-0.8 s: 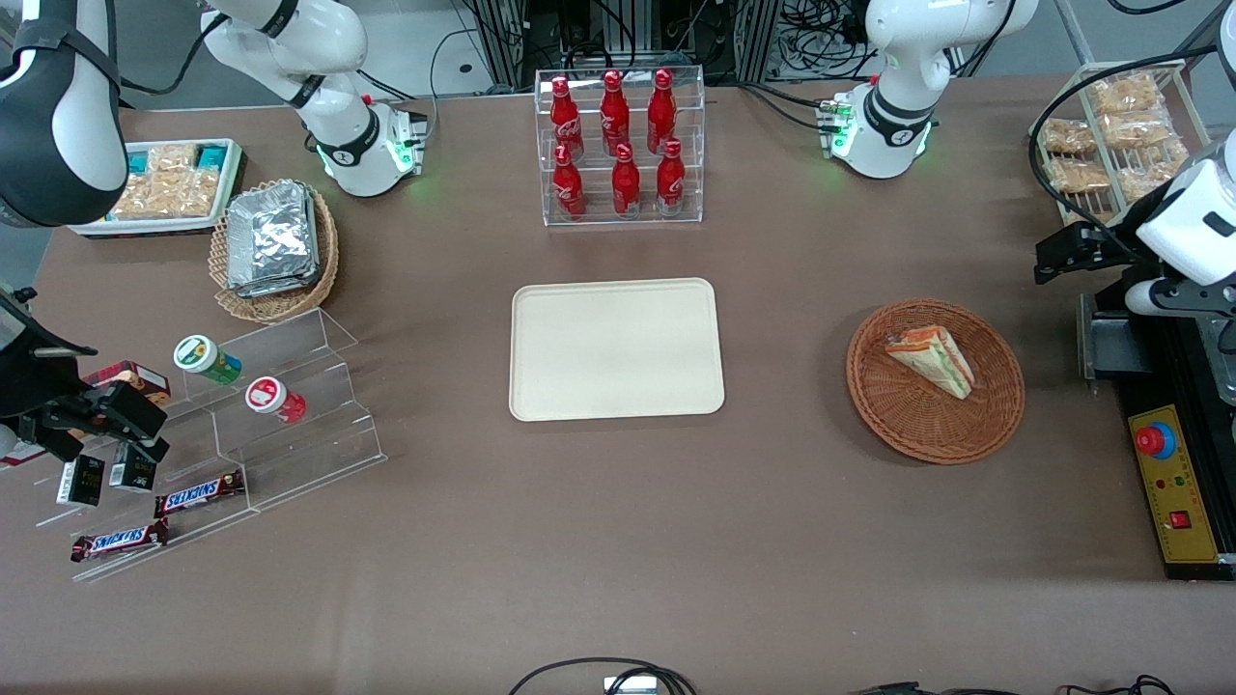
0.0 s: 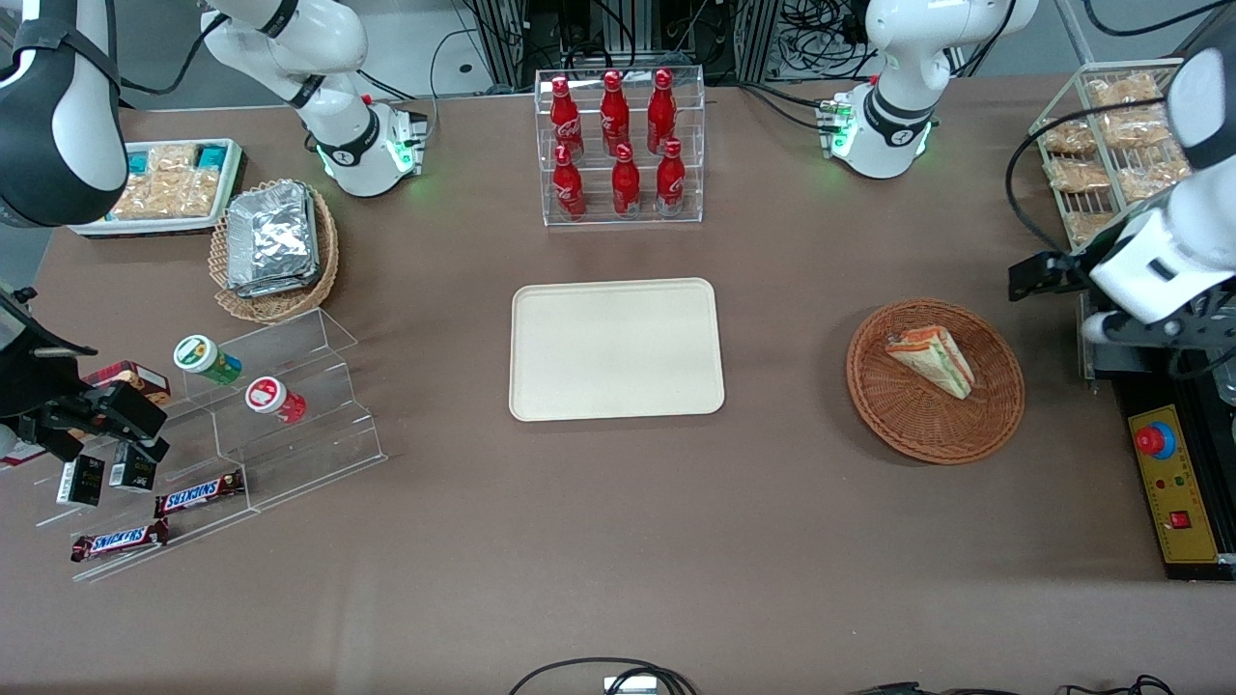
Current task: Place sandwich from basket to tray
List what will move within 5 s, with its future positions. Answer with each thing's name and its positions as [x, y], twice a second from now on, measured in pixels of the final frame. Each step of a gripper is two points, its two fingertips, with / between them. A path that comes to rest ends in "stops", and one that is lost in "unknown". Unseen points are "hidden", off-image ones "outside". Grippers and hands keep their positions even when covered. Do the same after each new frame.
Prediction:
wrapped triangular sandwich: [931, 359] [931, 359] [931, 359] [931, 359] [931, 359] [931, 359] [934, 360] [938, 361] [942, 363] [876, 369] [794, 365]
gripper: [1014, 294]/[1088, 297] [973, 321]/[1037, 316] [951, 336]/[1003, 314] [942, 348]/[984, 316] [934, 359]/[968, 324] [921, 364]/[951, 330] [919, 368]/[943, 339] [930, 361]/[940, 349] [948, 355]/[957, 347] [860, 352]/[871, 347] [753, 344]/[766, 343]

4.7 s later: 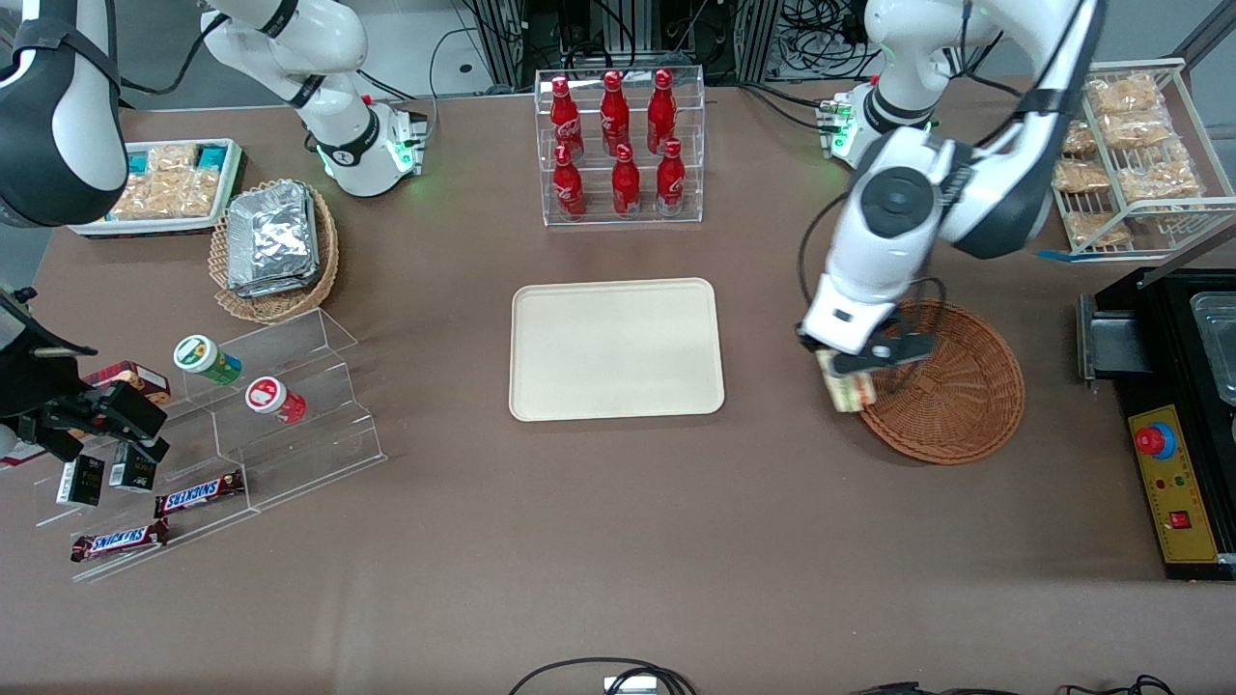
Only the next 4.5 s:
wrapped triangular sandwich: [846, 371] [769, 362] [691, 354] [680, 349] [674, 345] stops
gripper: [832, 351]/[844, 348] [726, 340]/[739, 340] [683, 338]/[694, 339] [674, 338]/[682, 339] [656, 327]/[679, 329] [644, 332]/[693, 333] [668, 374]/[720, 362] [749, 422]/[802, 395] [850, 448]/[903, 414] [960, 399]/[1027, 373]

